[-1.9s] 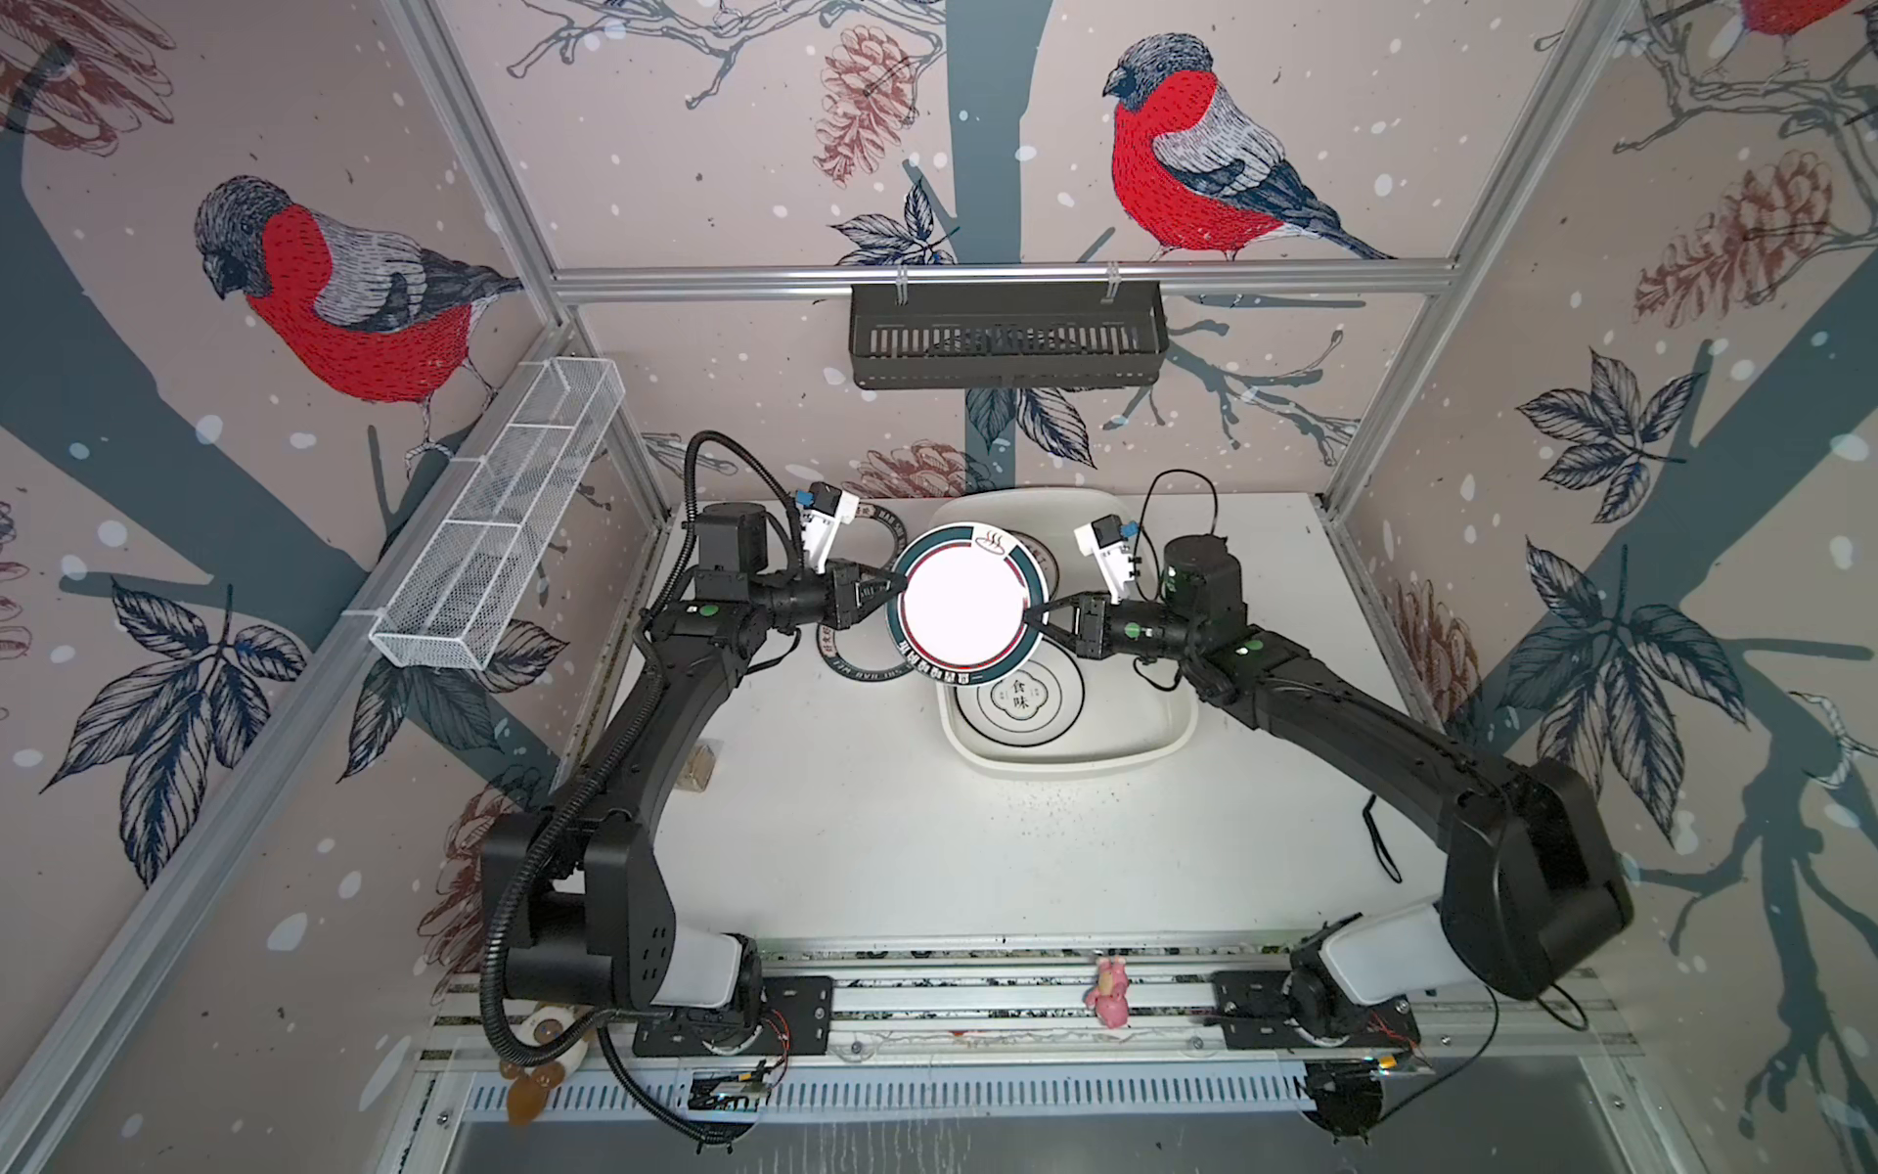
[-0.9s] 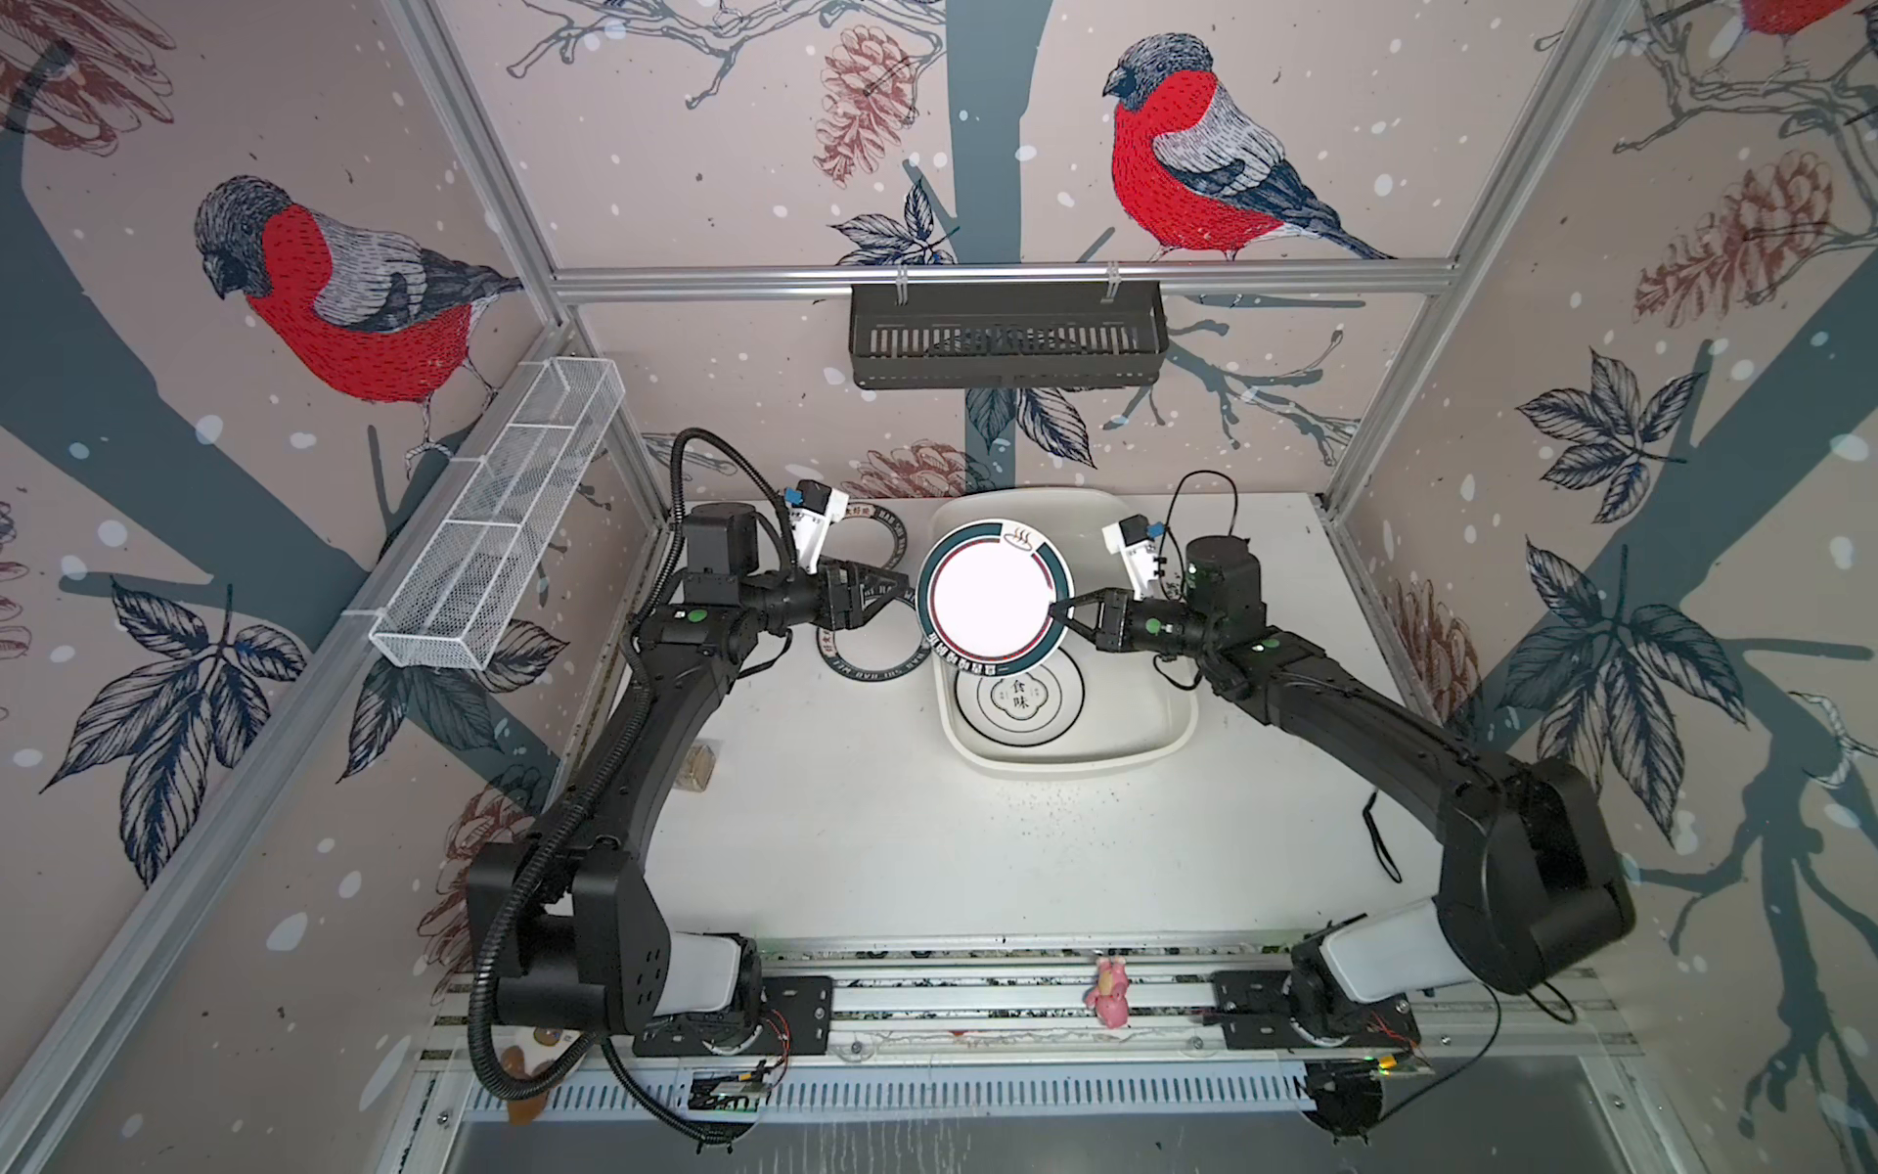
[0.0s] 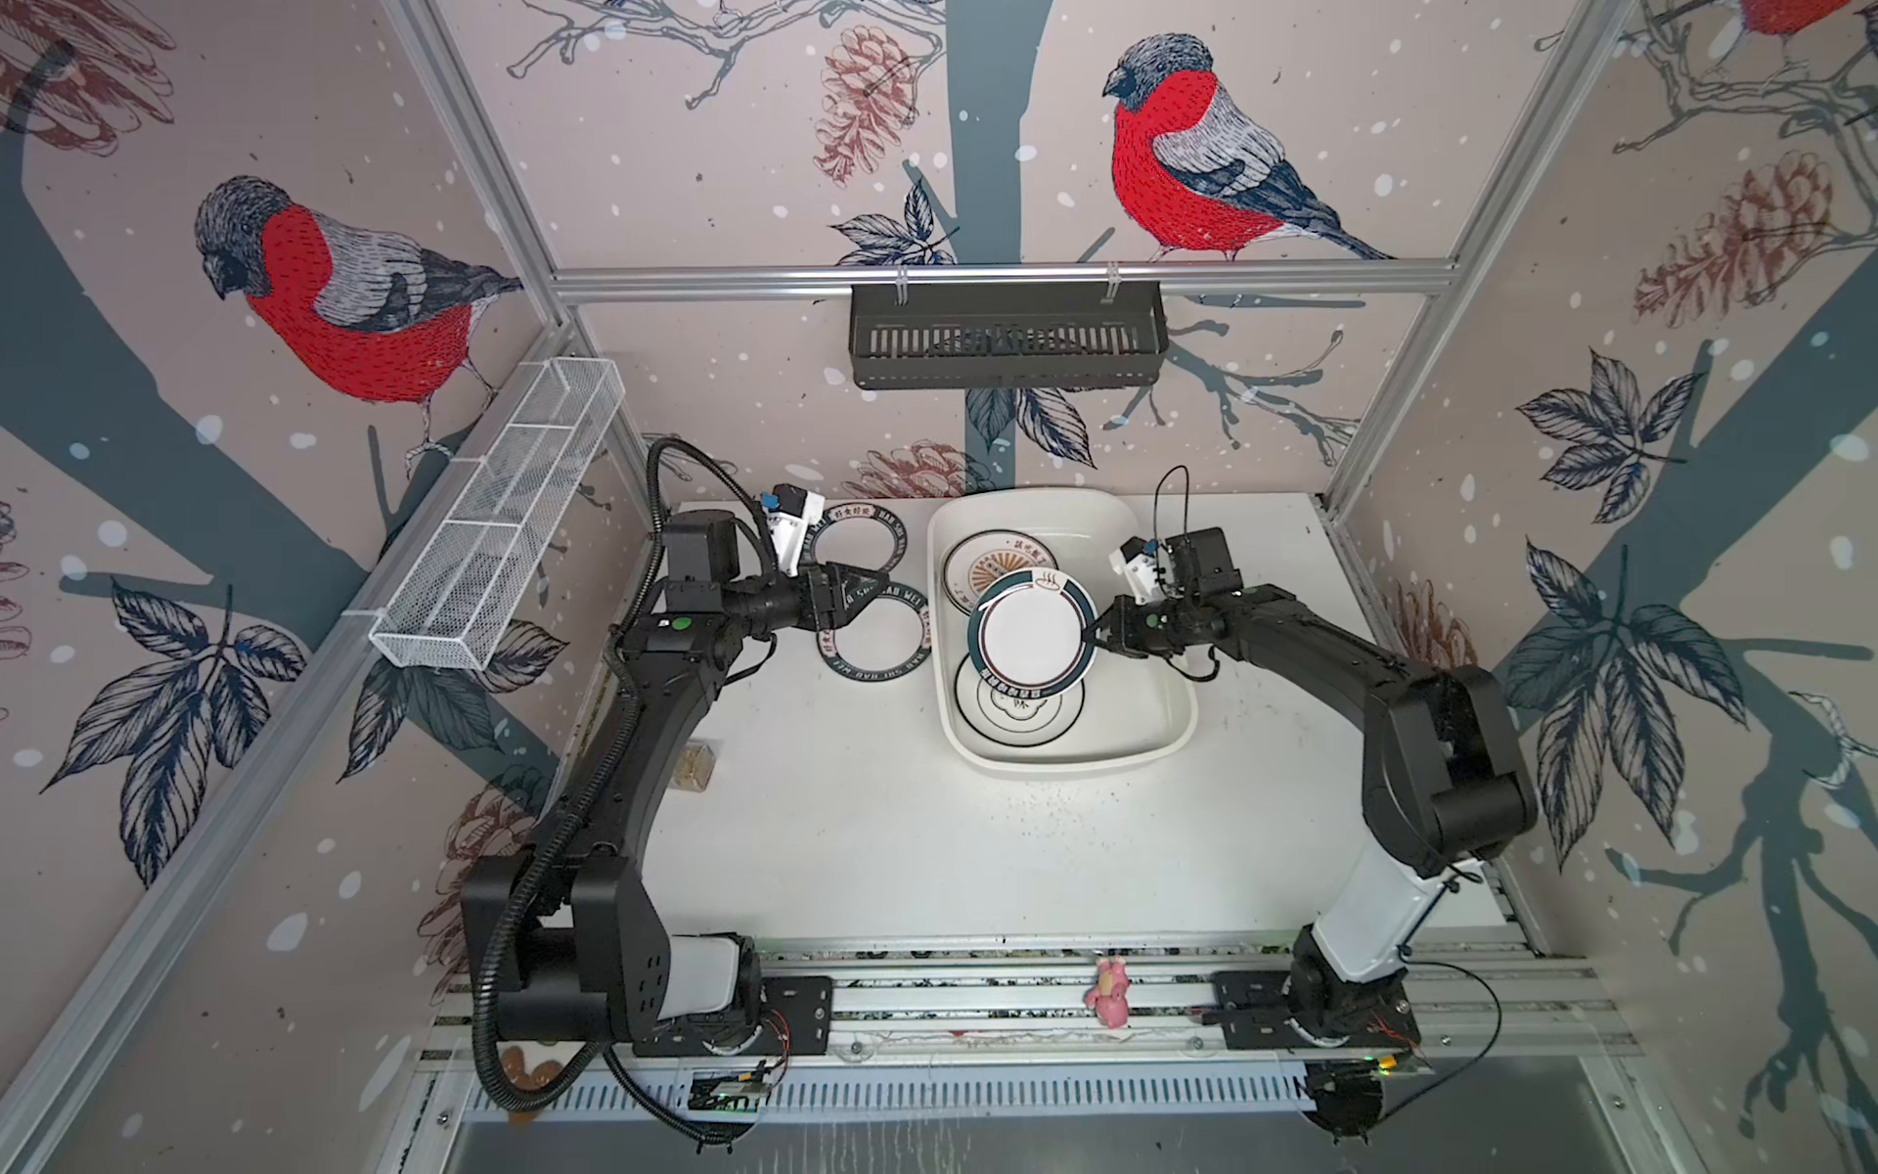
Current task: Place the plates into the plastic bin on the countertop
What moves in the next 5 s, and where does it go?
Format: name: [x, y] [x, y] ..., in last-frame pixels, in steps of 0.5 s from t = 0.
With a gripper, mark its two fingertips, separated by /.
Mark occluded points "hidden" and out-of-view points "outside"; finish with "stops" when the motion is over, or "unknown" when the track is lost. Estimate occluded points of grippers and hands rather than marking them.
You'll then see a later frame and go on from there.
plate with green and red striped rim: [1033, 634] [1024, 652] [1021, 657] [1019, 665] [1018, 671] stops
robot's right gripper: [1082, 636]/[1084, 636] [1073, 649]/[1075, 649] [1070, 654]/[1072, 654] [1066, 658]/[1070, 659] [1065, 663]/[1071, 665] [1065, 671]/[1074, 673] [1063, 677]/[1074, 679] [1067, 678]/[1078, 680] [1068, 682]/[1080, 684] [1071, 676]/[1085, 678] [1078, 654]/[1093, 657]

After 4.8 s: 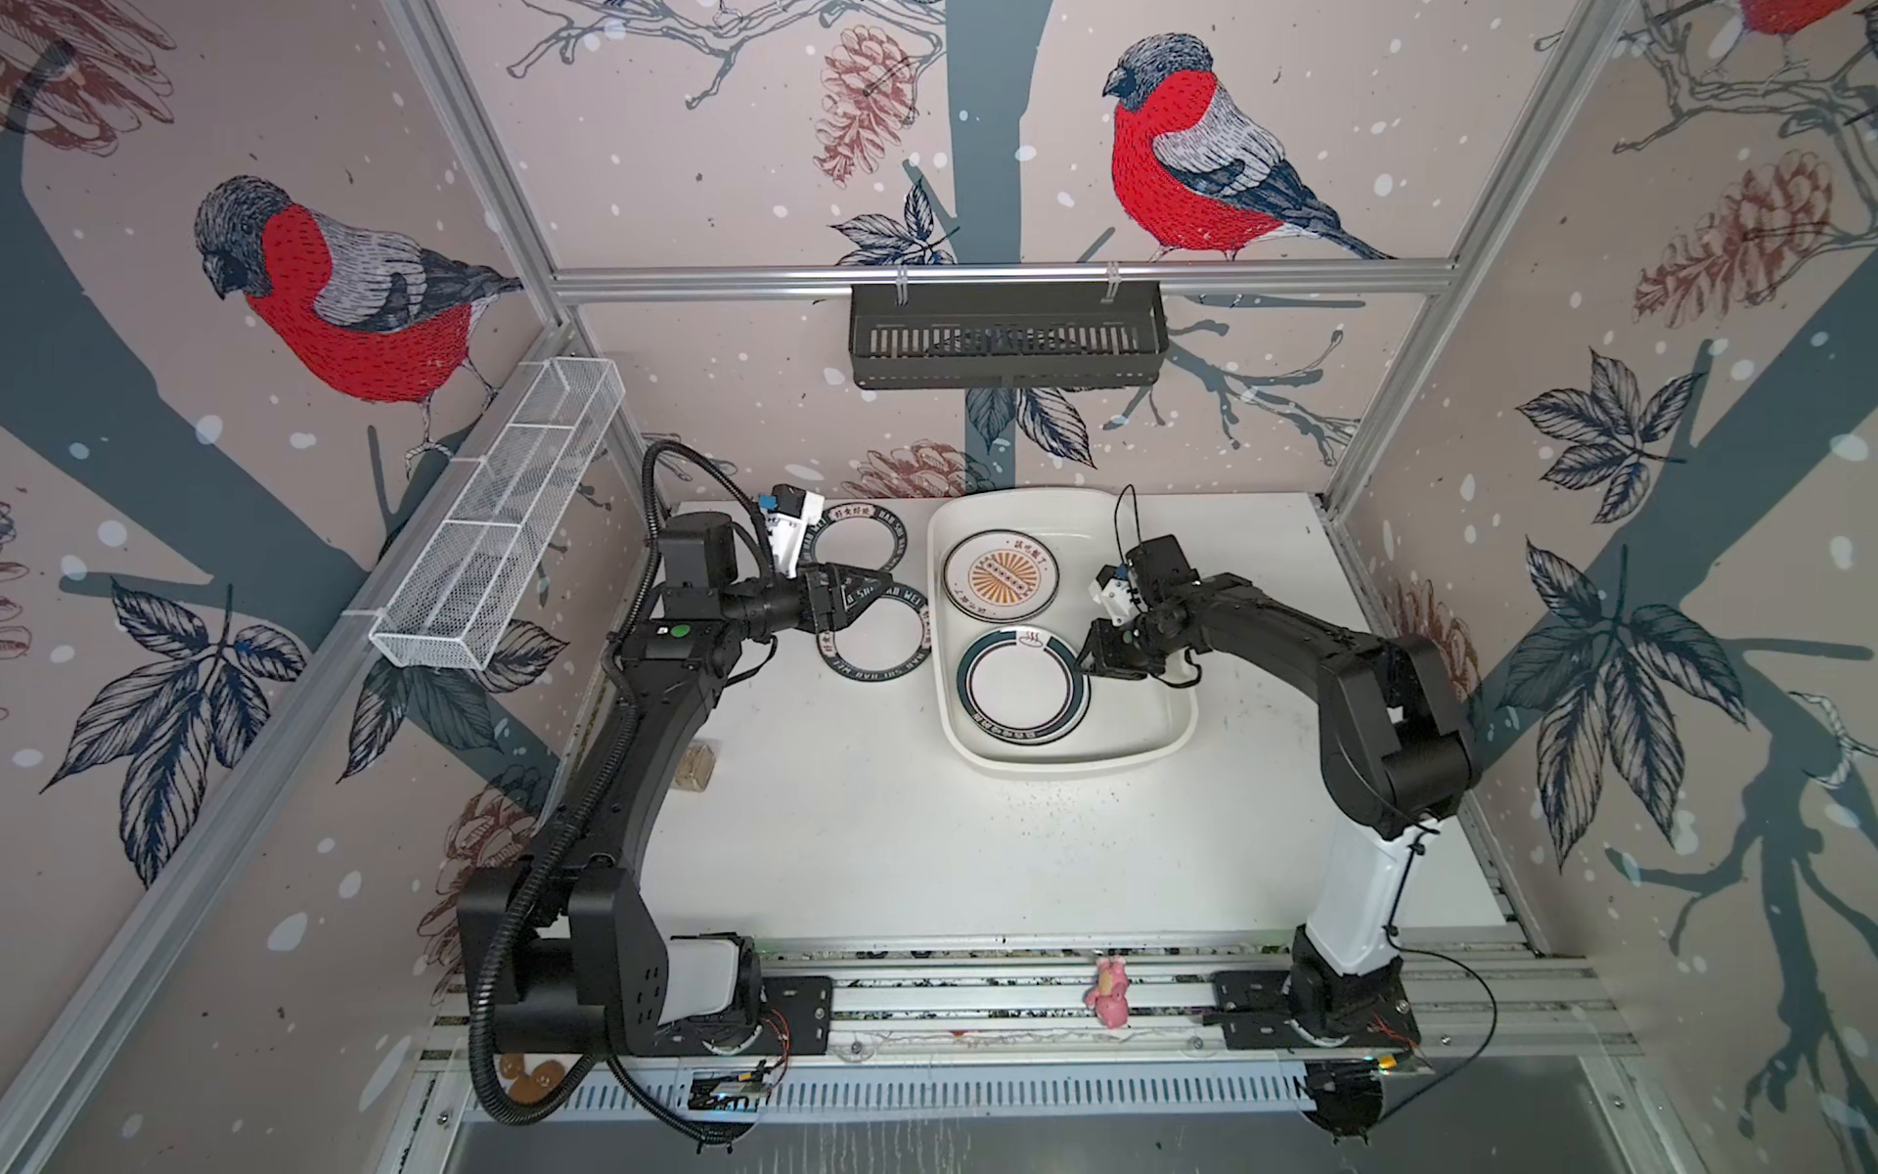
robot's left gripper: [863, 576]/[890, 579] [828, 611]/[861, 602] [805, 648]/[833, 628] [797, 655]/[821, 637] [804, 668]/[827, 652] [810, 669]/[831, 656] [816, 657]/[834, 647] [823, 647]/[837, 639] [824, 646]/[829, 643] [820, 645]/[822, 644] [793, 625]/[796, 624]
robot's right gripper: [1074, 669]/[1089, 670] [1085, 638]/[1101, 641] [1107, 636]/[1122, 639] [1110, 636]/[1125, 640] [1113, 632]/[1128, 635] stops

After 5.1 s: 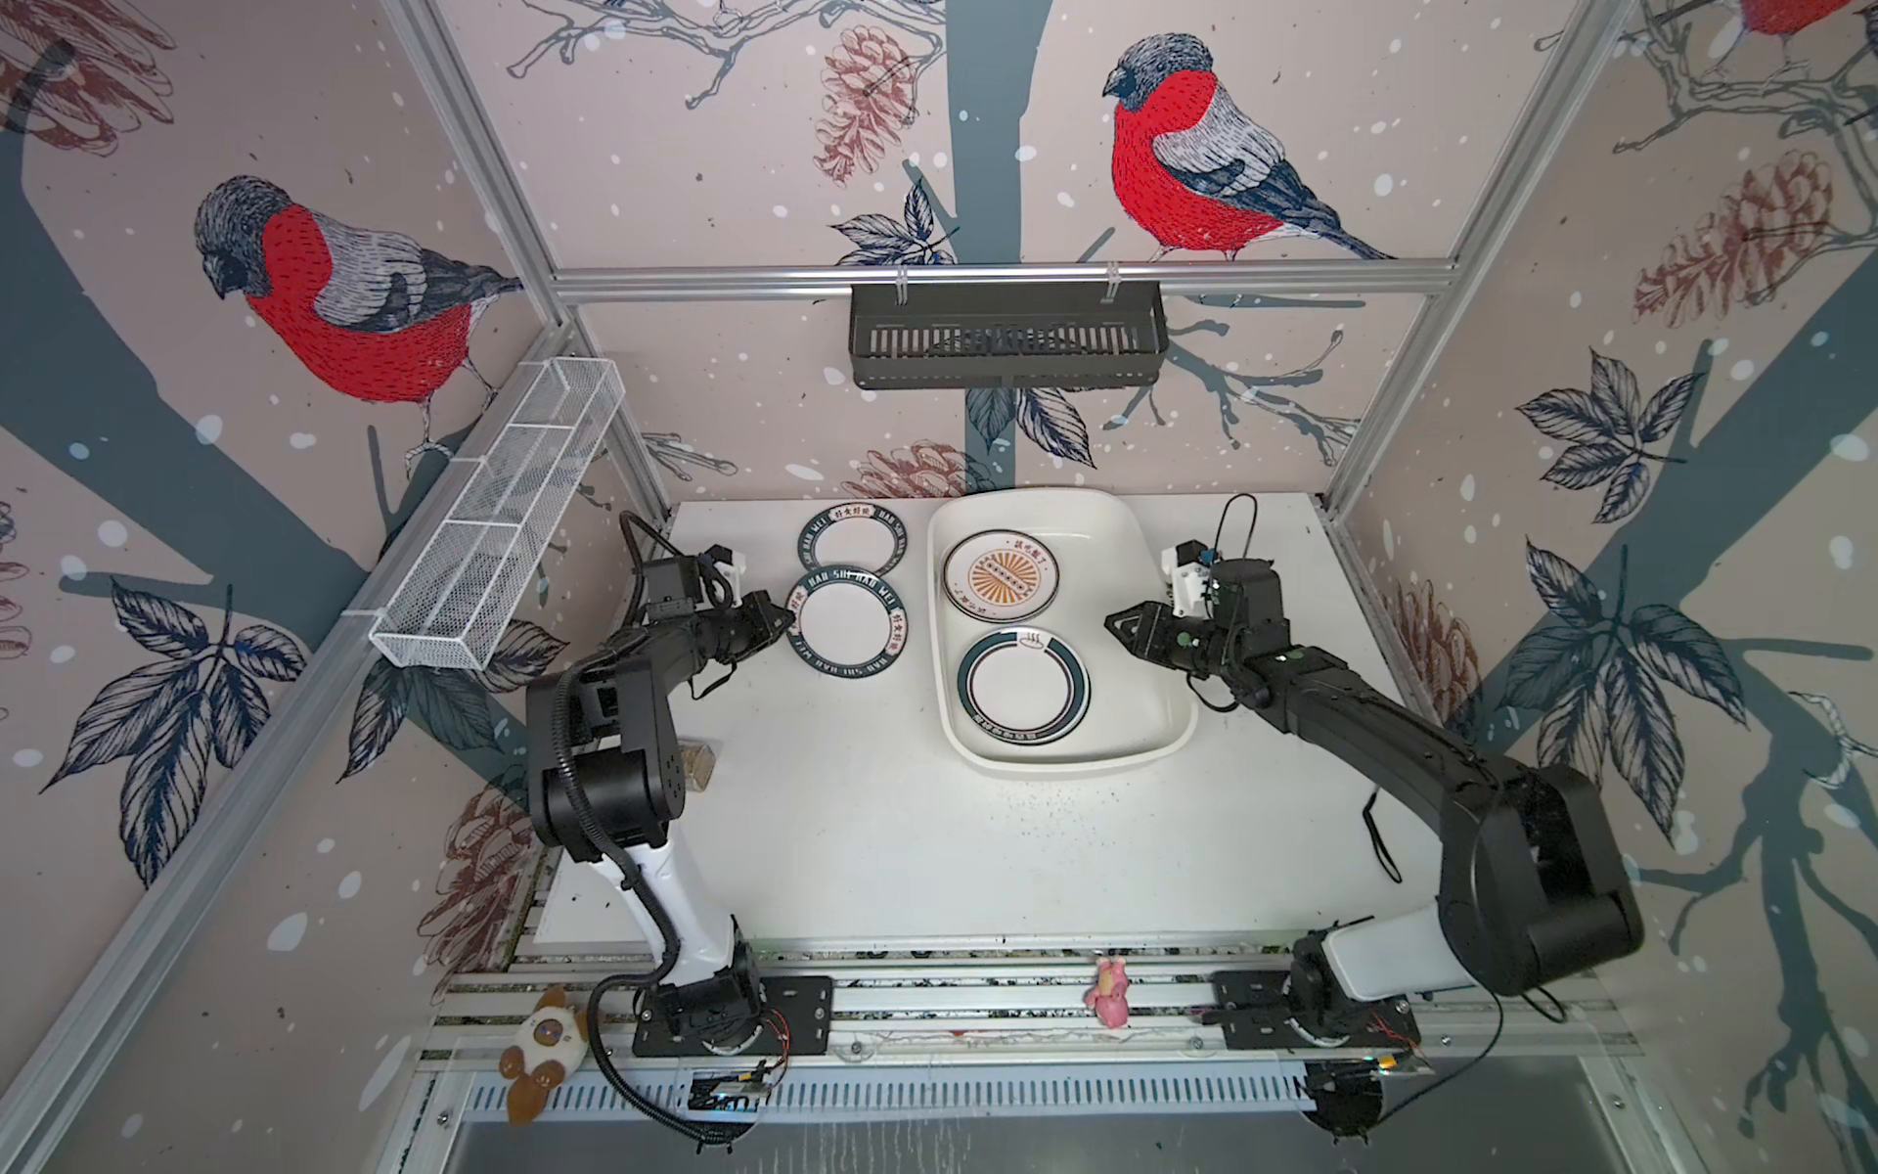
plate with green lettered rim: [845, 619] [833, 587] [857, 561] [895, 564] [933, 566] [971, 569] [979, 573] [984, 578] [986, 581] [989, 581] [1008, 586]
robot's left gripper: [790, 618]/[793, 616] [777, 583]/[780, 581] [796, 553]/[798, 552] [847, 543]/[849, 542] [887, 540]/[889, 540] [905, 545]/[907, 545] [913, 547]/[915, 547] [918, 550]/[920, 550] [921, 554]/[923, 554] [915, 550]/[926, 553] [895, 543]/[917, 547]
robot's right gripper: [1107, 621]/[1121, 626] [1105, 619]/[1118, 624] [1092, 606]/[1113, 613] [1053, 608]/[1075, 605] [1038, 612]/[1062, 605] [1031, 611]/[1054, 604] [1033, 604]/[1049, 601] [1039, 598]/[1048, 597] [1040, 598]/[1044, 598] [1043, 597]/[1044, 597] [1072, 591]/[1073, 591]

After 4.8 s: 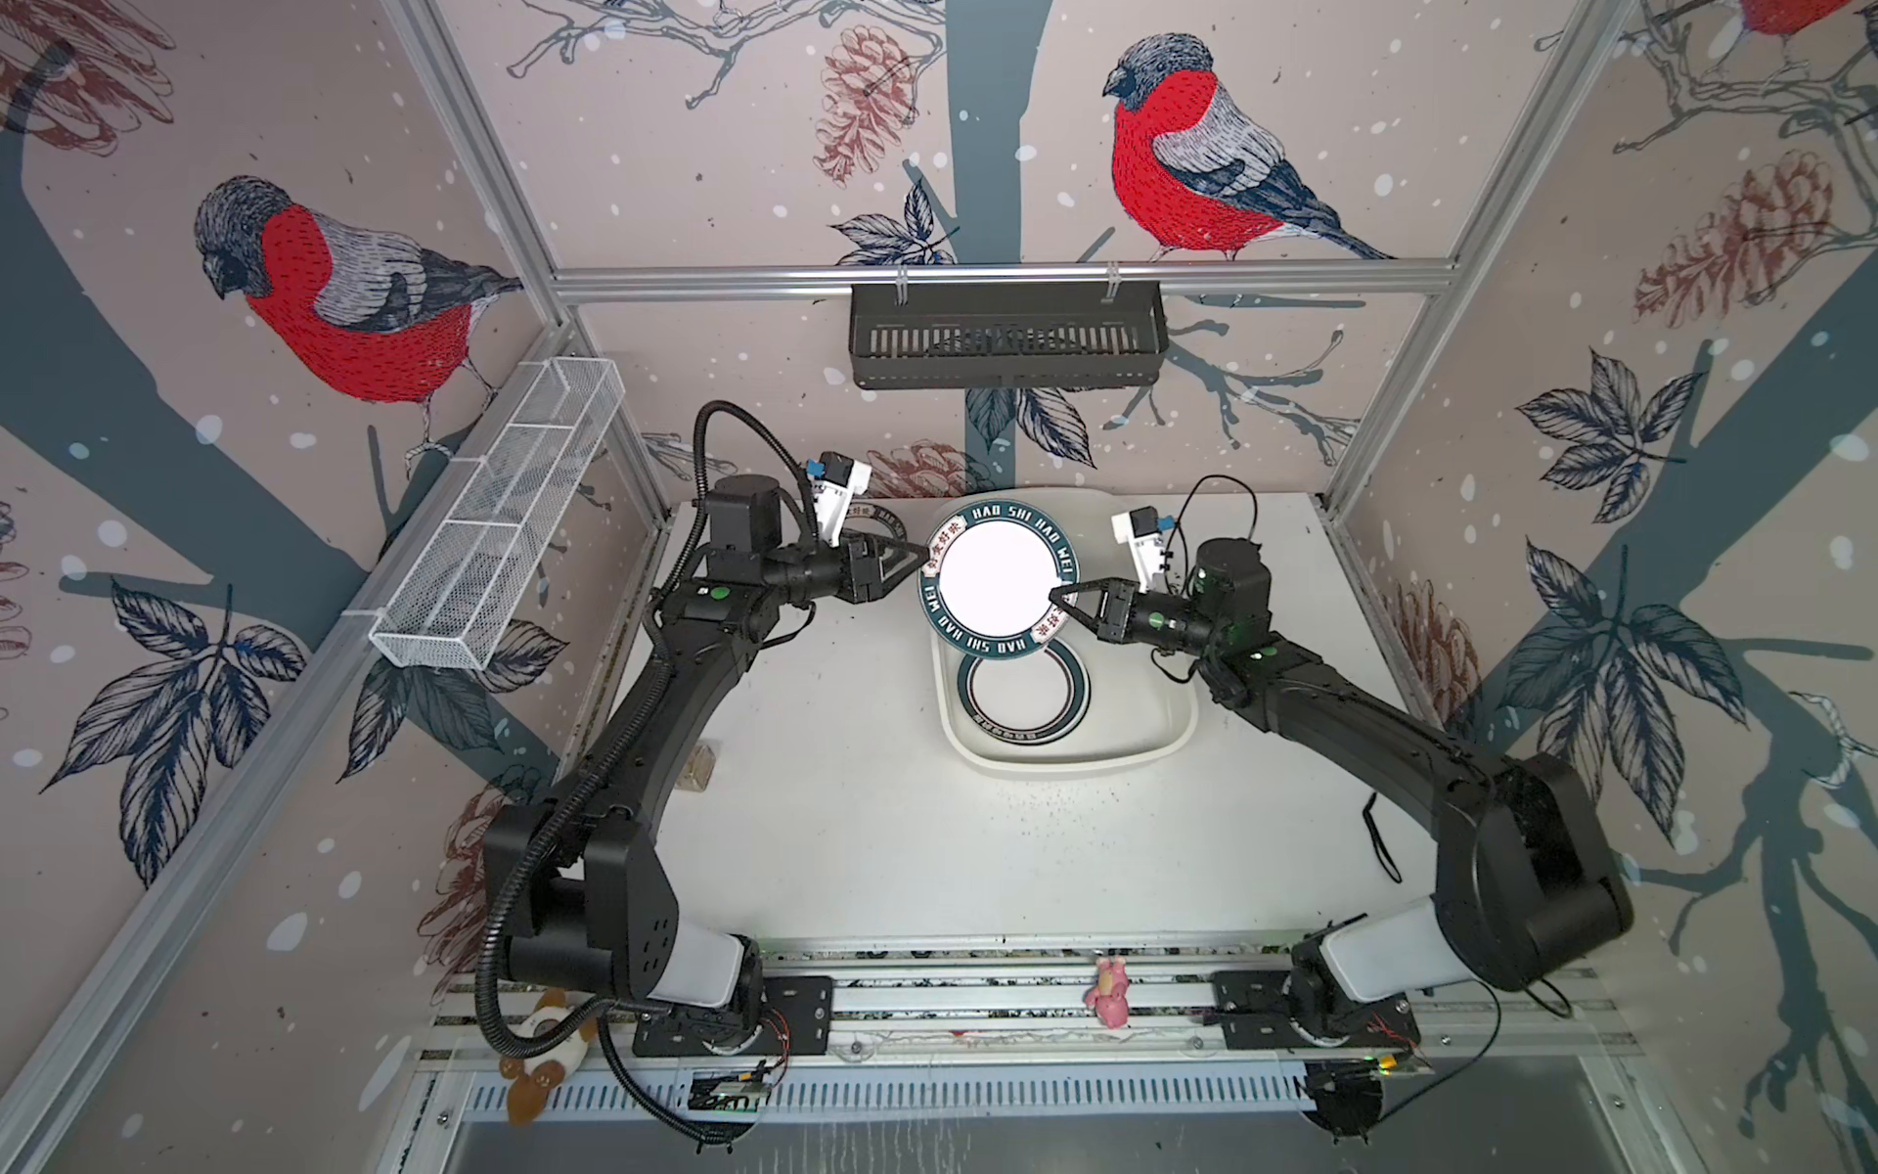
plate with green lettered rim: [1001, 578] [1020, 599] [1039, 619] [1038, 638] [1032, 656] [1030, 664] [1030, 670] stops
robot's left gripper: [908, 549]/[928, 553] [879, 547]/[901, 550] [878, 550]/[901, 552] [879, 548]/[901, 551] [879, 550]/[901, 552] [881, 550]/[903, 552] [881, 547]/[903, 550] [881, 548]/[903, 551] [881, 548]/[903, 550] [866, 551]/[900, 551] [804, 568]/[835, 551]
robot's right gripper: [1052, 593]/[1053, 593] [1089, 605]/[1091, 605] [1089, 630]/[1091, 630] [1085, 642]/[1087, 642] [1074, 656]/[1078, 658] [1073, 662]/[1077, 663] [1077, 666]/[1084, 668] [1079, 671]/[1088, 674] [1081, 670]/[1091, 673] [1084, 655]/[1095, 658] [1084, 635]/[1095, 637]

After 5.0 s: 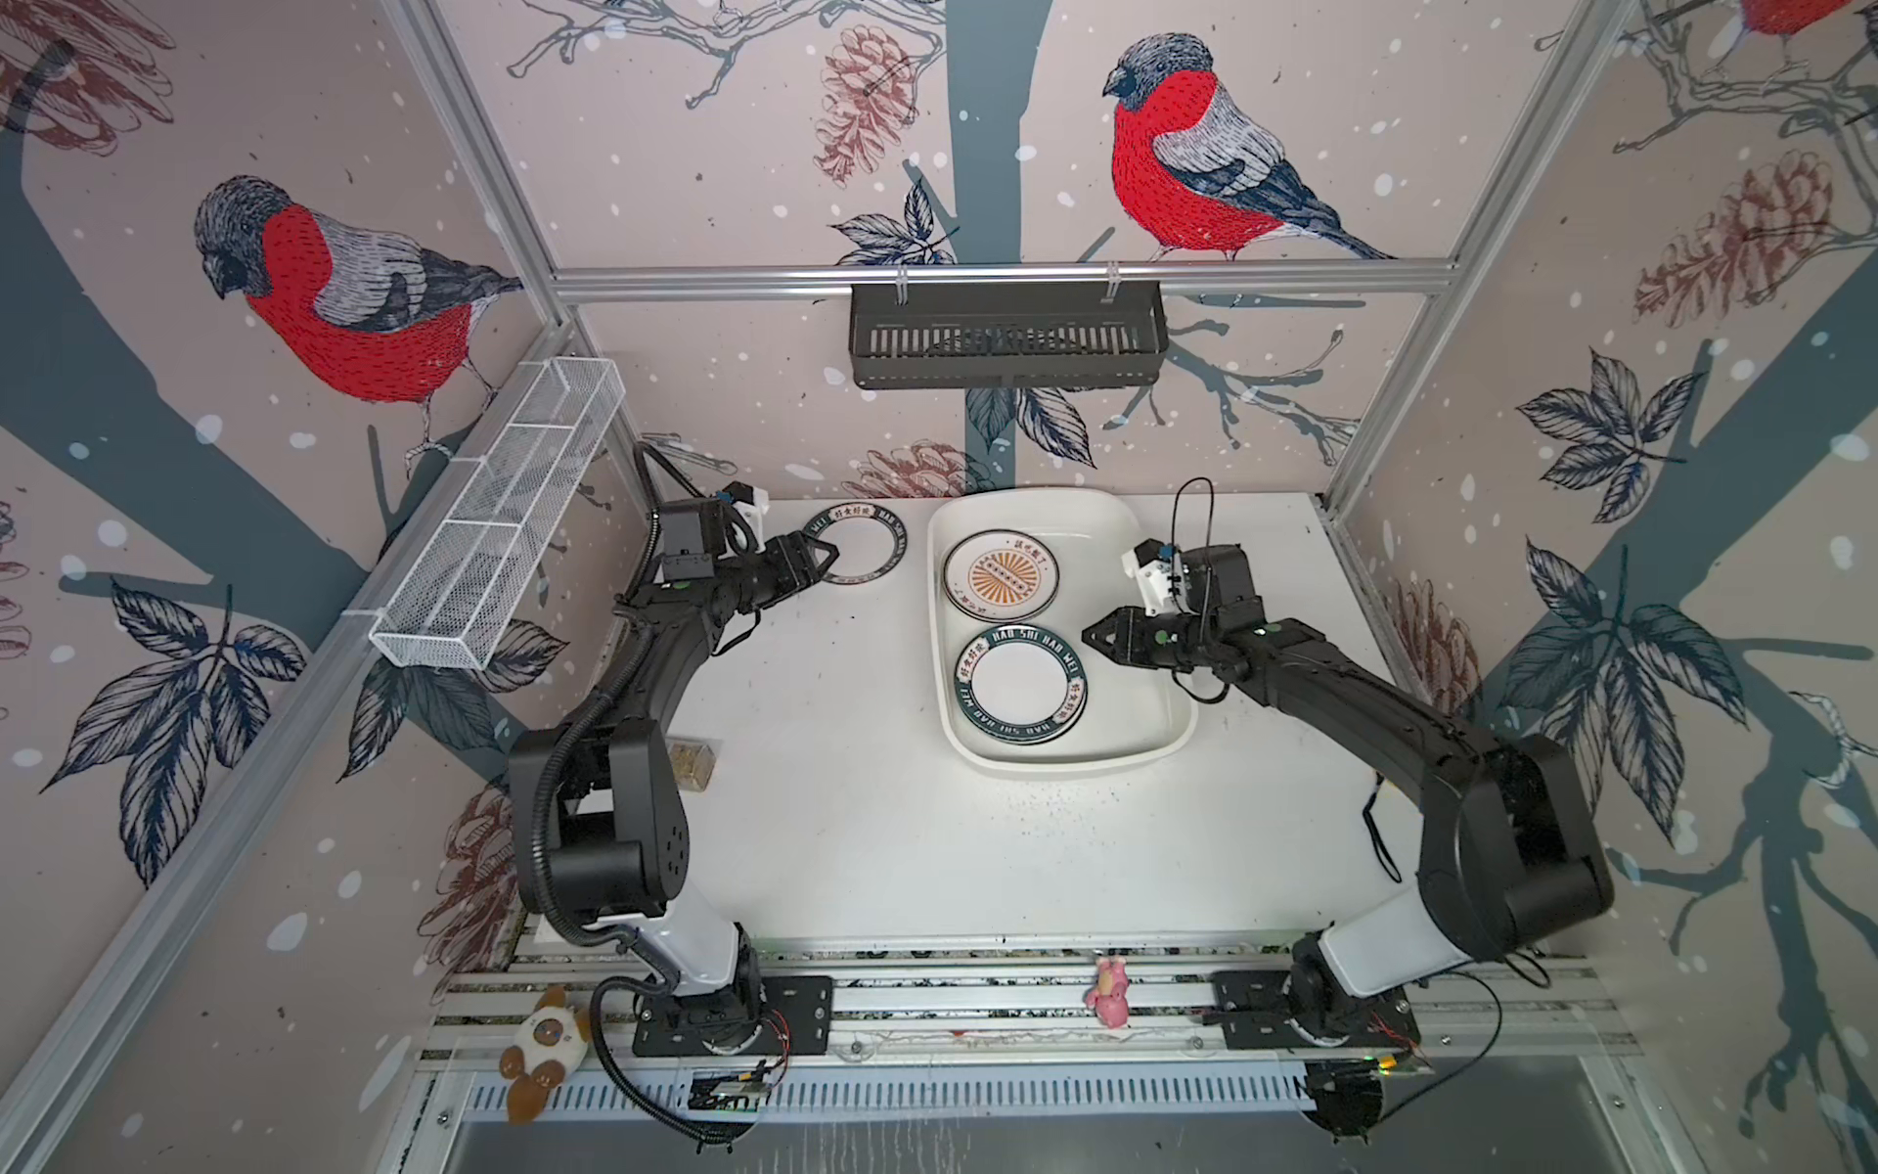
robot's left gripper: [804, 568]/[835, 551] [790, 577]/[813, 557] [793, 566]/[815, 550] [796, 567]/[817, 552] [802, 570]/[819, 556] [806, 566]/[819, 555] [811, 566]/[818, 559] [817, 563]/[819, 561] [811, 562]/[813, 560] [796, 555]/[798, 553] [787, 549]/[789, 546]

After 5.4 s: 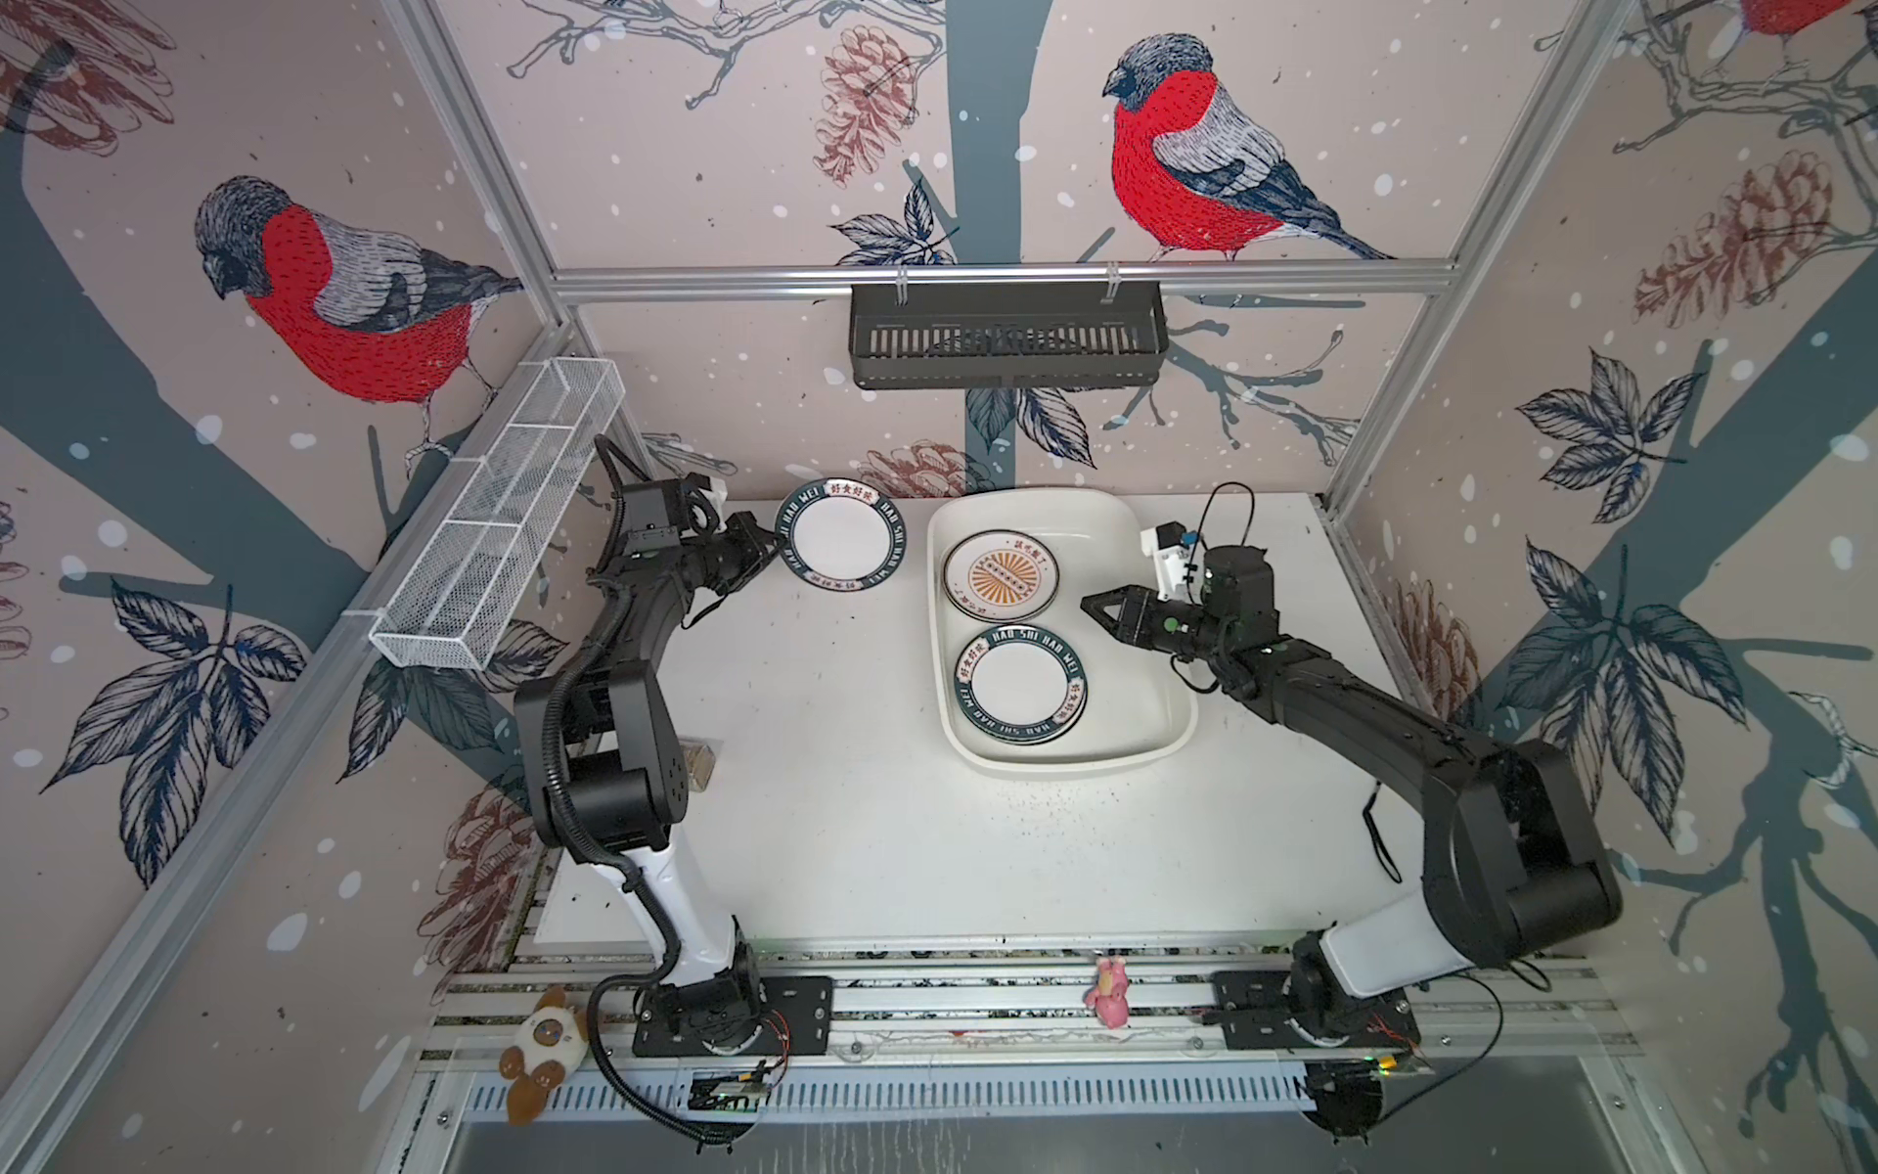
plate with green lettered rim: [839, 534] [854, 537] [903, 559] [934, 581] [979, 603] [994, 608] [1001, 612] [1004, 613] [1004, 613] [1023, 607] [1056, 599]
robot's left gripper: [783, 541]/[785, 539] [792, 540]/[794, 539] [840, 550]/[842, 549] [865, 568]/[867, 568] [917, 583]/[919, 583] [928, 583]/[931, 583] [936, 585]/[938, 585] [939, 583]/[941, 584] [937, 581]/[941, 582] [897, 563]/[928, 570] [842, 551]/[884, 560]
robot's right gripper: [1084, 602]/[1093, 605] [1091, 590]/[1105, 594] [1080, 585]/[1098, 586] [1078, 596]/[1096, 595] [1057, 629]/[1078, 622] [1060, 630]/[1081, 624] [1060, 618]/[1073, 615] [1060, 619]/[1066, 618] [1062, 617]/[1064, 616] [1083, 607]/[1084, 607] [1113, 606]/[1114, 606]

